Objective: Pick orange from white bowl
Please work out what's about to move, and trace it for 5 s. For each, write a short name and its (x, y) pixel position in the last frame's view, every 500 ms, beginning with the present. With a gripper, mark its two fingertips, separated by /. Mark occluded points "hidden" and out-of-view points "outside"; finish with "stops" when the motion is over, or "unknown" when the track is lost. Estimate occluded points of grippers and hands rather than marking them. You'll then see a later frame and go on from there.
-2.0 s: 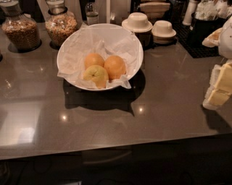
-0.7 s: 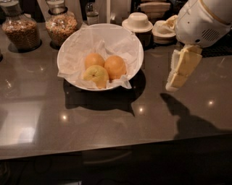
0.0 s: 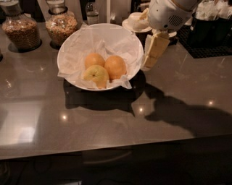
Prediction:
robot gripper with yellow fingers: (144, 69)/(135, 24) (131, 69)/(124, 43) (125, 74)/(117, 52) (122, 79)/(112, 55) (116, 75)/(107, 54) (110, 69)/(99, 48) (109, 61)/(96, 39) (115, 58)/(104, 35) (120, 61)/(110, 39) (124, 69)/(115, 47) (123, 75)/(115, 54)

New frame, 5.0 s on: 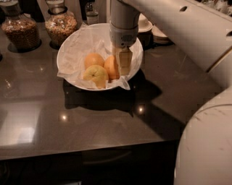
orange with dark blemish: (115, 67) (115, 67) (115, 67) (115, 67) (115, 67) (115, 67) (115, 67) (115, 67) (114, 67) (117, 65) (125, 58)
robot gripper with yellow fingers: (123, 75)/(115, 54) (121, 78)/(114, 58) (120, 76)/(112, 55) (120, 71)/(111, 50) (119, 66)/(110, 45) (122, 70)/(113, 48) (123, 75)/(116, 54) (120, 78)/(113, 58) (119, 78)/(112, 60) (120, 77)/(114, 58) (127, 72)/(122, 48)

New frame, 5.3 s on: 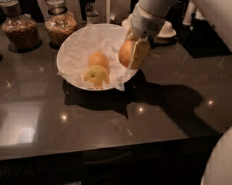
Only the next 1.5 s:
orange with dark blemish: (131, 54) (132, 44) (137, 35) (155, 47)
robot gripper with yellow fingers: (132, 68)/(127, 42) (134, 59)/(125, 29) (141, 55)/(122, 22) (159, 76)/(135, 26)

